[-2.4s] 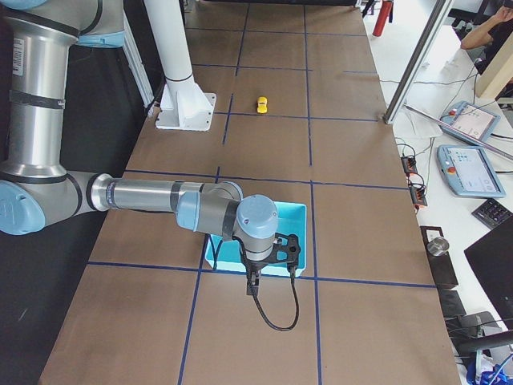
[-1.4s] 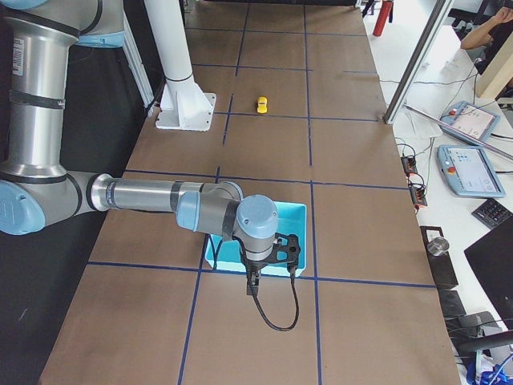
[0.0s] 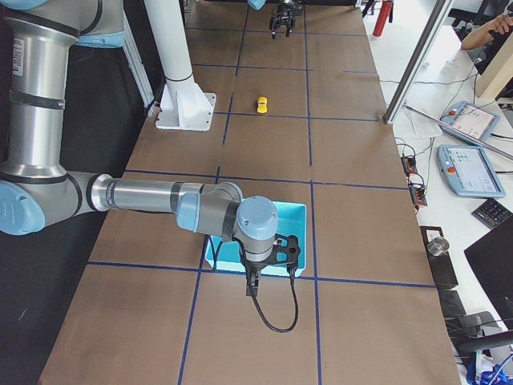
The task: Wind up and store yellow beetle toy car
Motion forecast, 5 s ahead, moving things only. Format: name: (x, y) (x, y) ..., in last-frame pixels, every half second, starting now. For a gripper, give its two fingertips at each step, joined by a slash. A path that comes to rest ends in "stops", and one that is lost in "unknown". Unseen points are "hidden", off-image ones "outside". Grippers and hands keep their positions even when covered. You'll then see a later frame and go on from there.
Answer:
robot's left gripper: (290, 40)/(277, 41) (277, 61)/(261, 60) (271, 76)/(254, 74) (278, 88)/(260, 85) (277, 97)/(260, 93) (275, 98)/(258, 93) (275, 103)/(259, 99) (275, 109)/(259, 107) (273, 111)/(256, 108) (272, 111)/(256, 108) (270, 111)/(261, 109)

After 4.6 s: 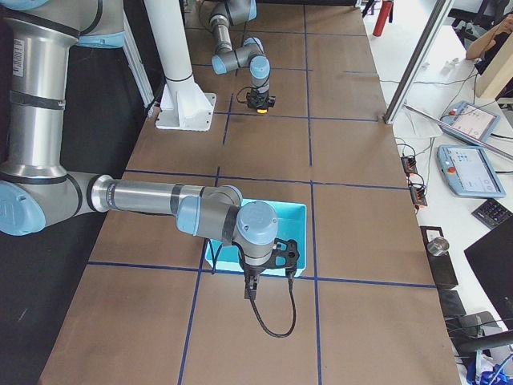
yellow beetle toy car: (262, 105) (268, 104) (273, 102) (275, 105) (276, 109) (277, 113) (277, 113) (278, 112) (279, 111) stops
robot's left gripper: (272, 111)/(257, 108) (271, 110)/(262, 109) (281, 108)/(271, 107) (287, 114)/(277, 114) (286, 120)/(276, 119) (285, 119)/(276, 119) (285, 119)/(275, 118) (285, 119)/(276, 118) (287, 117)/(278, 116) stops

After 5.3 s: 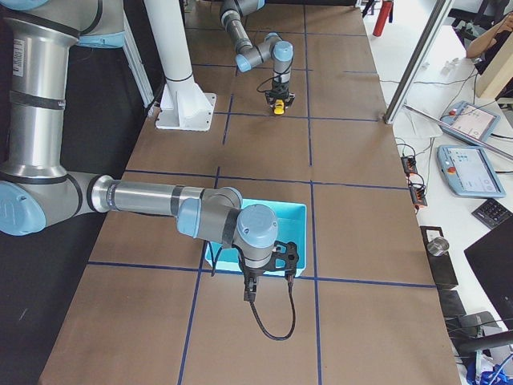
yellow beetle toy car: (279, 107) (280, 104) (280, 102) (279, 101) (279, 99) (280, 97) (279, 99) (276, 117) (273, 164) (271, 195) (271, 196)
robot's left gripper: (287, 113)/(277, 112) (287, 111)/(277, 110) (287, 109)/(277, 107) (286, 107)/(277, 105) (287, 105)/(277, 104) (287, 103)/(278, 102) (287, 103)/(277, 101) (290, 101)/(273, 98) (290, 101)/(273, 98) (291, 99)/(275, 97) (305, 84)/(288, 84)

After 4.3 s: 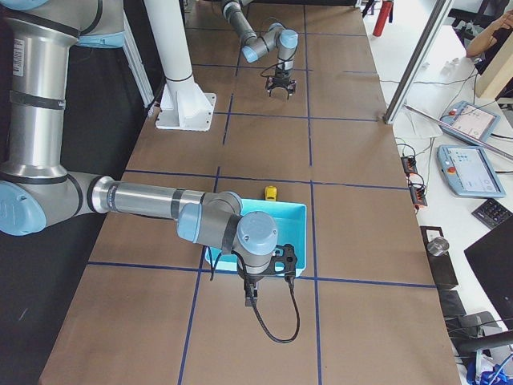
robot's left gripper: (290, 101)/(274, 98) (297, 94)/(280, 92) (311, 75)/(294, 76) (315, 61)/(300, 63) (313, 51)/(299, 53) (314, 32)/(301, 37) (307, 10)/(297, 17) (299, 2)/(293, 8) outside/(294, 0) stops
robot's right gripper: (250, 267)/(250, 298) (250, 266)/(250, 297) (251, 265)/(251, 295) (255, 260)/(257, 291) (266, 253)/(273, 283) (273, 236)/(285, 263) (277, 208)/(293, 228) (285, 193)/(304, 209) (279, 186)/(301, 193) (268, 182)/(290, 183) (259, 188)/(280, 189)

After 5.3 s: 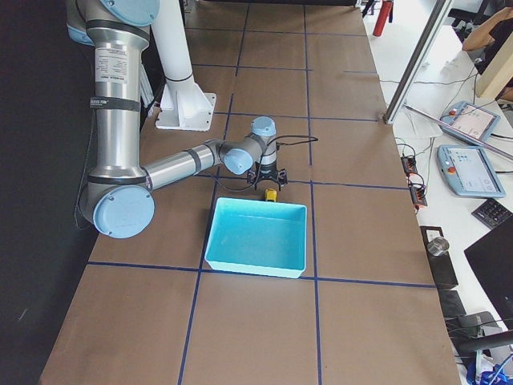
yellow beetle toy car: (271, 197) (271, 197) (271, 197) (270, 193) (270, 189) (267, 199) (264, 218) (261, 237) (260, 242) (258, 244) (257, 246)
robot's right gripper: (258, 190)/(279, 190) (258, 194)/(279, 194) (257, 197)/(279, 197) (261, 199)/(276, 199) (265, 193)/(276, 193) (262, 178)/(273, 177) (252, 201)/(264, 201) (255, 234)/(267, 234) (255, 240)/(267, 240) (253, 240)/(265, 240) (250, 241)/(266, 241)

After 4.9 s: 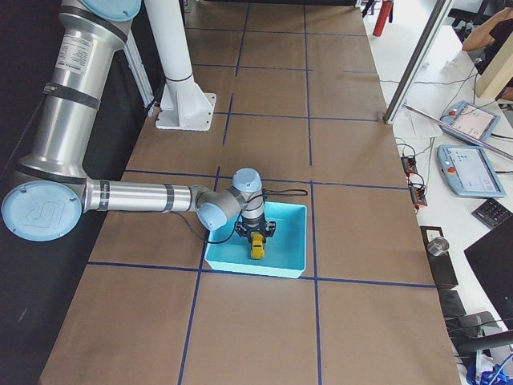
robot's right gripper: (251, 241)/(265, 241) (246, 233)/(270, 233) (246, 234)/(270, 241) (238, 249)/(254, 273) (237, 253)/(235, 284) (247, 263)/(234, 292) (248, 268)/(236, 297) (251, 260)/(245, 291) (257, 251)/(254, 281) (261, 245)/(260, 275) (261, 246)/(259, 275)

